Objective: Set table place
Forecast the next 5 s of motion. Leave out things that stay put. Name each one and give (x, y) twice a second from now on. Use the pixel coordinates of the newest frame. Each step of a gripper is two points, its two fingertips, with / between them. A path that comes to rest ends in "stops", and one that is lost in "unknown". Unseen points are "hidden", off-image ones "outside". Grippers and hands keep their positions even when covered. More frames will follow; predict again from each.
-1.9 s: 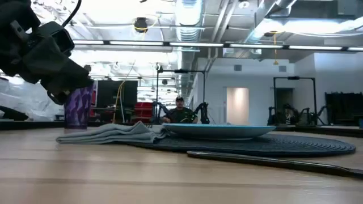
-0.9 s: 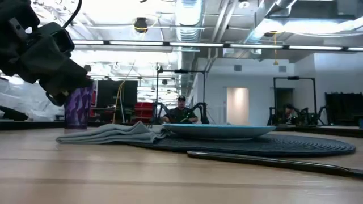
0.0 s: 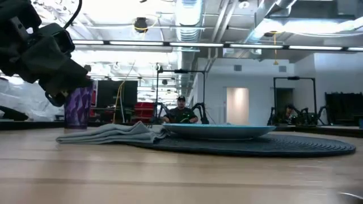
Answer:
left gripper: (92, 83)/(89, 86) (92, 83)/(89, 86) (92, 83)/(89, 86) (92, 84)/(89, 86) (92, 84)/(89, 86) (92, 83)/(89, 86) (92, 84)/(89, 87) (92, 80)/(91, 85) (93, 72)/(96, 82) (92, 70)/(96, 81) (91, 74)/(94, 84)

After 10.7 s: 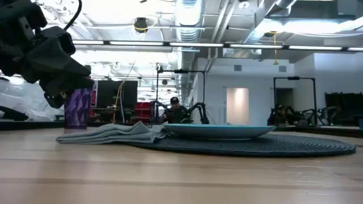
left gripper: (91, 72)/(94, 83) (91, 72)/(94, 83) (91, 72)/(94, 83) (91, 72)/(94, 83) (91, 72)/(94, 83) (91, 72)/(94, 83) (106, 54)/(109, 66) (134, 65)/(132, 73) (131, 72)/(126, 77) (119, 75)/(113, 79) (127, 81)/(119, 85)
right gripper: outside outside outside outside outside outside outside (250, 120)/(256, 120) (213, 108)/(218, 110) (167, 95)/(171, 97) (175, 101)/(179, 103)

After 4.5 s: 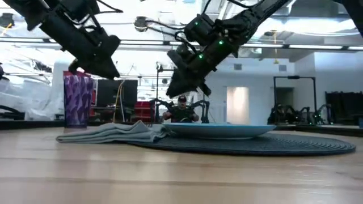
light blue plate: (219, 131) (219, 131) (219, 131) (219, 131) (223, 131) (230, 133) (233, 134) (232, 134) (213, 133) (205, 133) (205, 133)
dark round woven placemat: (237, 143) (237, 143) (237, 143) (238, 144) (244, 147) (254, 152) (258, 155) (257, 154) (243, 151) (238, 150) (238, 150)
folded gray napkin: (115, 134) (115, 134) (115, 134) (113, 135) (107, 137) (98, 142) (95, 145) (95, 145) (87, 146) (84, 146) (84, 146)
metal fork: (147, 126) (147, 126) (147, 126) (147, 126) (140, 127) (131, 128) (131, 129) (130, 129) (116, 128) (111, 127) (111, 127)
left gripper: (119, 75)/(113, 79) (127, 81)/(119, 85) (135, 86)/(125, 91) (146, 88)/(138, 90) (144, 86)/(140, 88) (138, 86)/(137, 87) (137, 87)/(136, 88) (131, 87)/(129, 88) (130, 87)/(128, 88) (129, 87)/(128, 88) (130, 94)/(126, 94)
right gripper: (167, 95)/(171, 97) (175, 101)/(179, 103) (183, 107)/(187, 108) (190, 117)/(194, 117) (194, 128)/(200, 129) (205, 113)/(211, 115) (222, 86)/(227, 90) (208, 126)/(215, 127) (182, 121)/(188, 123) (223, 100)/(228, 102) (285, 88)/(293, 93)

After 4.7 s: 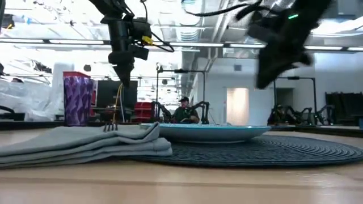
metal spoon: hidden hidden hidden hidden hidden hidden (143, 106) (154, 102) (173, 95) (202, 83) (231, 63)
left gripper: (129, 87)/(127, 88) (130, 98)/(126, 97) (130, 111)/(122, 110) (131, 120)/(122, 120) (132, 124)/(126, 124) (132, 126)/(129, 126) (141, 114)/(139, 114) (158, 101)/(156, 102) (177, 95)/(174, 96) (204, 85)/(201, 86) (234, 63)/(231, 66)
right gripper: (256, 87)/(262, 88) (303, 90)/(313, 96) (298, 88)/(307, 95) (294, 87)/(302, 94) (292, 86)/(300, 93) (289, 86)/(298, 93) (286, 78)/(294, 85) (286, 69)/(293, 74) (284, 73)/(289, 77) (271, 76)/(274, 79) (271, 77)/(275, 80)

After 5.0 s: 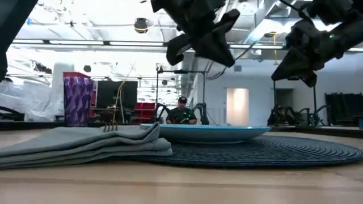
metal spoon: (231, 63) (235, 61) (229, 66) (226, 68) (223, 68) (220, 69) (219, 71) (225, 76) (254, 116) (257, 122) (257, 122)
left gripper: (234, 63)/(231, 66) (238, 60)/(235, 63) (231, 66)/(228, 69) (228, 69)/(225, 71) (226, 69)/(223, 72) (225, 70)/(221, 72) (225, 70)/(220, 74) (226, 70)/(219, 76) (206, 80)/(200, 84) (184, 77)/(182, 79) (165, 67)/(163, 72)
right gripper: (271, 77)/(275, 80) (276, 62)/(279, 65) (260, 64)/(261, 71) (235, 61)/(236, 71) (230, 68)/(231, 75) (225, 74)/(226, 78) (225, 76)/(227, 80) (226, 81)/(227, 84) (246, 108)/(248, 111) (262, 121)/(270, 124) (266, 113)/(274, 116)

